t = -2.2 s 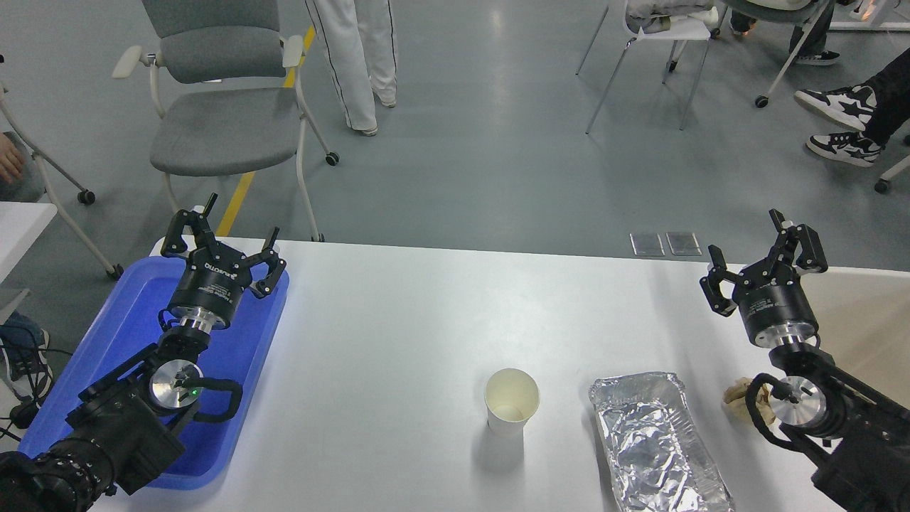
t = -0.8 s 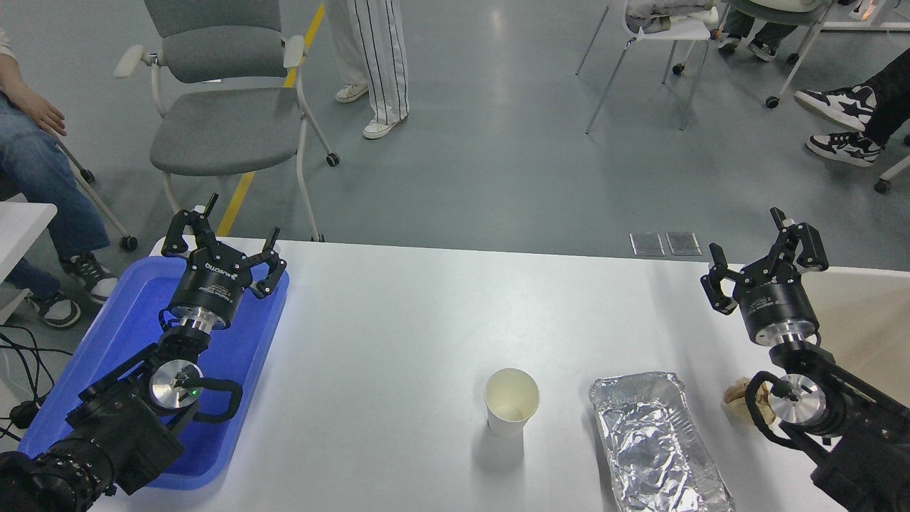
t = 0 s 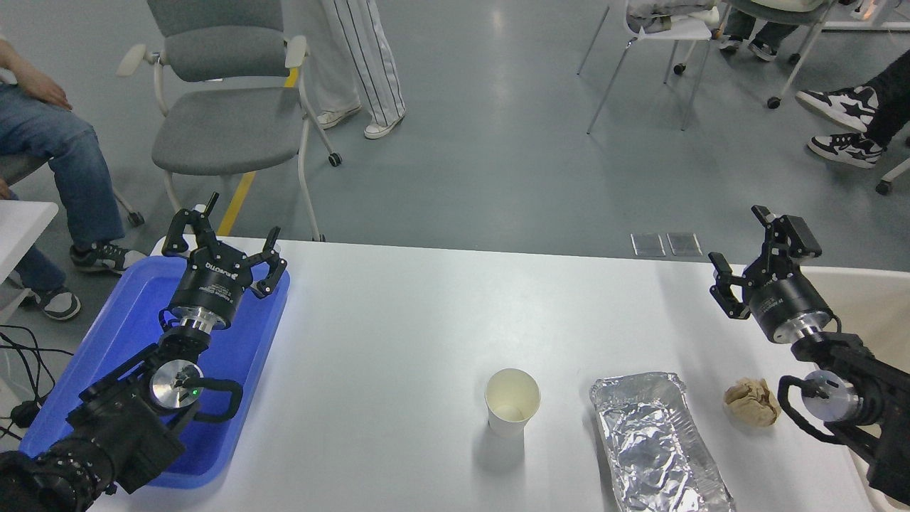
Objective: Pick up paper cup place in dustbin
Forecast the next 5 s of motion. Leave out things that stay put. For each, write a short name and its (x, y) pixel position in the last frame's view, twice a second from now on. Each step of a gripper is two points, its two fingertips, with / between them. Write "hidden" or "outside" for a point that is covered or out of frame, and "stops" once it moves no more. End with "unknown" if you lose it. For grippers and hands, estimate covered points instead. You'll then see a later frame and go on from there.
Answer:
robot's right gripper: (752, 209)/(712, 251) (698, 227)/(697, 274) (710, 242)/(738, 284) (715, 270)/(766, 290) (688, 262)/(755, 256) (671, 242)/(744, 226) (681, 246)/(758, 231) (642, 265)/(716, 256) (585, 322)/(649, 311) (527, 348)/(583, 334) (527, 379)/(578, 361)

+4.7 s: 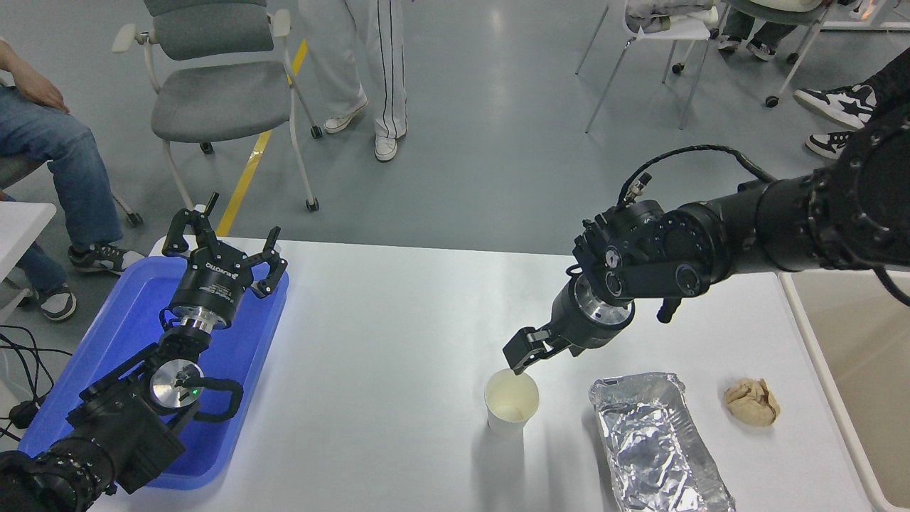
white paper cup: (512, 402) (512, 402) (512, 402) (512, 403) (519, 414) (523, 399) (581, 337) (626, 248) (655, 220) (741, 223) (852, 246)
robot's right gripper: (520, 368)/(573, 351) (531, 388)/(581, 370) (527, 394)/(570, 380) (542, 396)/(549, 394) (540, 414)/(540, 414) (535, 405)/(535, 405) (612, 334)/(612, 334) (652, 243)/(652, 243) (688, 216)/(688, 216) (774, 222)/(774, 222) (905, 253)/(905, 253)

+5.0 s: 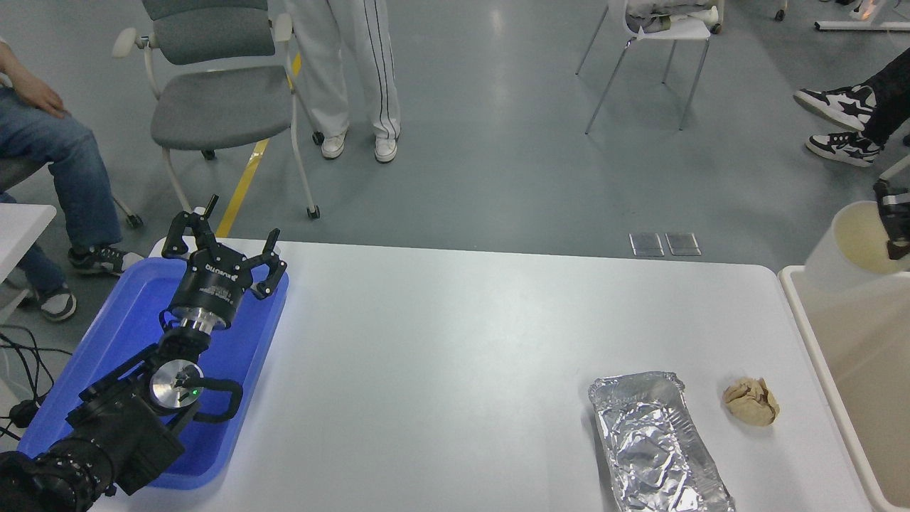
white paper cup: (855, 246) hidden hidden hidden hidden hidden hidden (896, 407) hidden hidden hidden
robot's right gripper: (907, 254)/(907, 254) outside outside outside outside outside outside outside outside outside outside

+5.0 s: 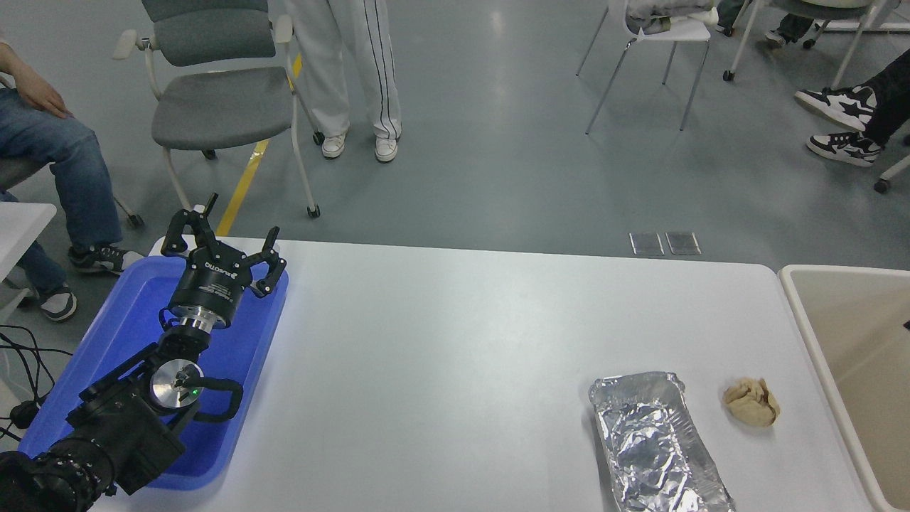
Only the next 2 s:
robot's right gripper: outside (854, 351)/outside (811, 379)/(892, 399) (788, 332)/(873, 341) (738, 280)/(821, 274)

